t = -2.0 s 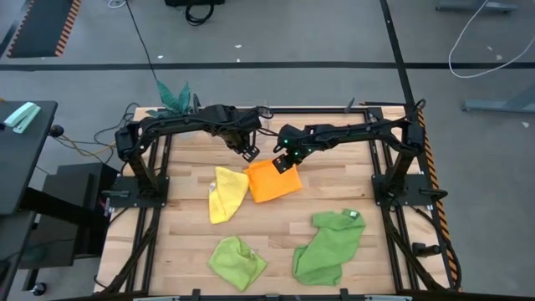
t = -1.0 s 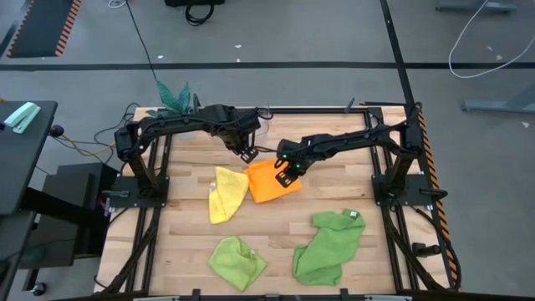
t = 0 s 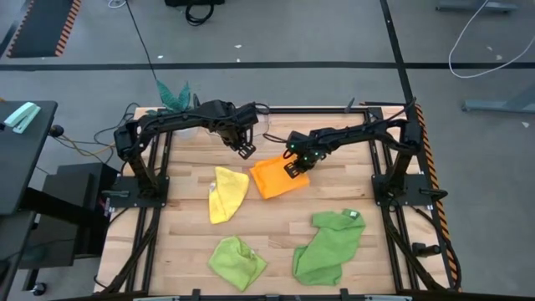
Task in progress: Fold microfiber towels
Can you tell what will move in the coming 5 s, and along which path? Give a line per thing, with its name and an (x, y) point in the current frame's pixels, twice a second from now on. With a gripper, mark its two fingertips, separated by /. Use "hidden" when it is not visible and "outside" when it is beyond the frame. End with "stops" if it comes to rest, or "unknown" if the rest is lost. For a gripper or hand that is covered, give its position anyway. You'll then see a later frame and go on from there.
orange microfiber towel: (279, 176) (286, 166) stops
robot's left gripper: (238, 146)/(239, 147) (242, 146)/(242, 147) (249, 142)/(250, 142) (252, 151)/(255, 153) (257, 166)/(262, 167) (260, 164)/(267, 165) (259, 163)/(266, 163) (262, 166)/(269, 166) (267, 167)/(274, 167) stops
robot's right gripper: (300, 171)/(300, 171) (307, 161)/(307, 160) (306, 149)/(307, 149) (319, 143)/(323, 142) (315, 158)/(319, 158) (316, 153)/(320, 154) (311, 156)/(315, 156) (309, 158)/(312, 158) (307, 156)/(311, 157) (303, 158)/(307, 158) (301, 160)/(305, 161)

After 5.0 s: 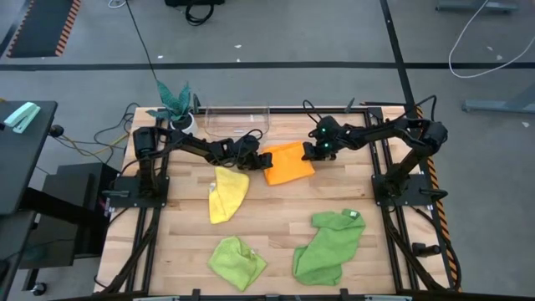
orange microfiber towel: (287, 163) (287, 165) (288, 166) (292, 162) (290, 152) (284, 132) (274, 112) (250, 107) (239, 105) (239, 111) (242, 116)
robot's left gripper: (268, 167)/(272, 167) (270, 168)/(271, 168) (275, 168)/(275, 168) (277, 162)/(277, 162) (278, 153)/(278, 153) (270, 132)/(270, 132) (257, 113)/(257, 113) (234, 104)/(234, 104) (222, 99)/(223, 99) (222, 104)/(222, 104) (225, 109)/(226, 109)
robot's right gripper: (301, 160)/(305, 161) (301, 162)/(304, 162) (301, 165)/(302, 165) (306, 158)/(306, 158) (303, 148)/(303, 148) (298, 130)/(298, 130) (288, 108)/(288, 108) (263, 103)/(263, 103) (254, 102)/(254, 102) (254, 109)/(254, 109) (256, 114)/(256, 114)

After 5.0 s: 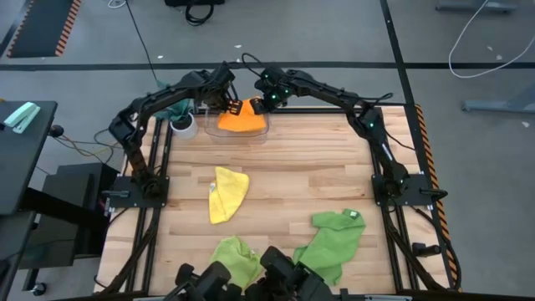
orange microfiber towel: (242, 116) (246, 119) (249, 121) (251, 125) (251, 126) (252, 126) (252, 126) (255, 127) (260, 128) (268, 128) (271, 128)
clear plastic container: (237, 125) (243, 125) (247, 125) (250, 125) (250, 125) (250, 125) (250, 125) (253, 125) (259, 124) (267, 124) (270, 124)
robot's left gripper: (225, 109)/(226, 109) (227, 116)/(227, 116) (230, 116)/(232, 116) (228, 115)/(235, 117) (231, 113)/(239, 115) (232, 104)/(239, 107) (227, 98)/(233, 100) (227, 99)/(232, 102) (229, 102)/(234, 106) (228, 102)/(233, 105) (219, 115)/(224, 119)
robot's right gripper: (256, 114)/(256, 114) (261, 118)/(261, 118) (265, 121)/(266, 121) (264, 121)/(268, 119) (266, 110)/(271, 108) (266, 114)/(266, 113) (267, 113)/(267, 113) (269, 122)/(269, 122) (288, 126)/(289, 126) (287, 124)/(287, 124) (289, 112)/(289, 111)

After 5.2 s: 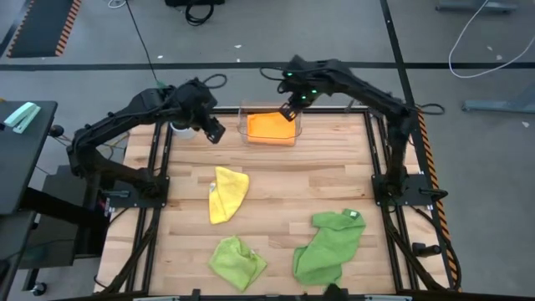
robot's left gripper: (217, 124)/(222, 128) (221, 141)/(225, 147) (227, 155)/(232, 160) (230, 176)/(236, 181) (210, 188)/(216, 192) (210, 191)/(215, 193) (202, 193)/(207, 193) (198, 185)/(206, 184) (204, 185)/(212, 184) (209, 185)/(216, 185) (210, 185)/(215, 185)
robot's right gripper: (292, 107)/(293, 107) (321, 120)/(321, 120) (345, 157)/(345, 157) (344, 198)/(344, 197) (303, 205)/(303, 204) (297, 190)/(297, 189) stops

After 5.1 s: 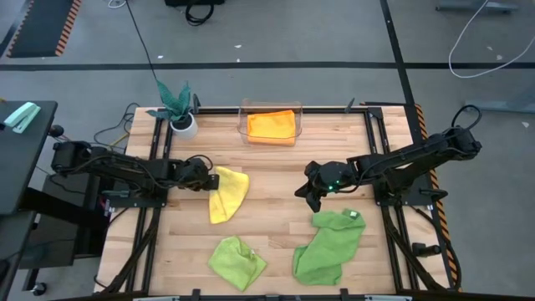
yellow microfiber towel: (227, 194) (230, 192) (239, 183) (246, 176) (248, 174) (249, 173) stops
robot's left gripper: (210, 185)/(215, 185) (218, 182)/(218, 182) (238, 170)/(238, 170) (239, 157)/(239, 157) (240, 160)/(240, 160) (244, 159)/(244, 159) (245, 158)/(245, 158) (246, 157)/(246, 157) stops
robot's right gripper: (295, 194)/(295, 192) (295, 194)/(295, 192) (295, 192)/(295, 190) (294, 172)/(295, 171) (290, 172)/(292, 169) (268, 177)/(270, 174) (257, 177)/(260, 174) (256, 174)/(259, 172) (261, 178)/(264, 175) (257, 177)/(261, 175) (257, 172)/(261, 171)

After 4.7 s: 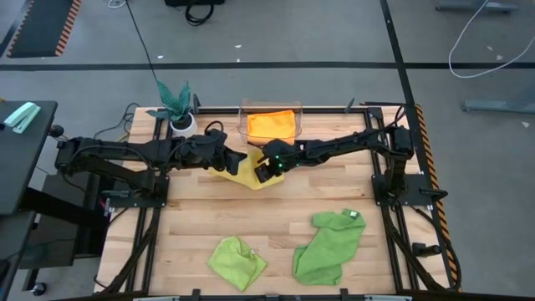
yellow microfiber towel: (250, 170) (251, 169) (251, 168) (252, 166) (252, 166) (252, 166) (254, 164) (262, 156) (274, 147) (286, 152) (289, 168)
robot's left gripper: (247, 155)/(247, 155) (249, 153)/(249, 153) (249, 152)/(249, 152) (250, 147)/(250, 147) (249, 145)/(249, 146) (249, 145)/(249, 146) (250, 146)/(250, 147) (250, 144)/(250, 144) (244, 131)/(244, 131) (245, 142)/(245, 142) (246, 176)/(246, 176)
robot's right gripper: (257, 174)/(260, 173) (258, 172)/(262, 171) (258, 169)/(261, 167) (258, 173)/(261, 171) (260, 178)/(263, 176) (263, 174)/(263, 174) (281, 173)/(281, 173) (306, 152)/(306, 152) (329, 129)/(329, 129) (338, 138)/(338, 138) (341, 179)/(341, 179)

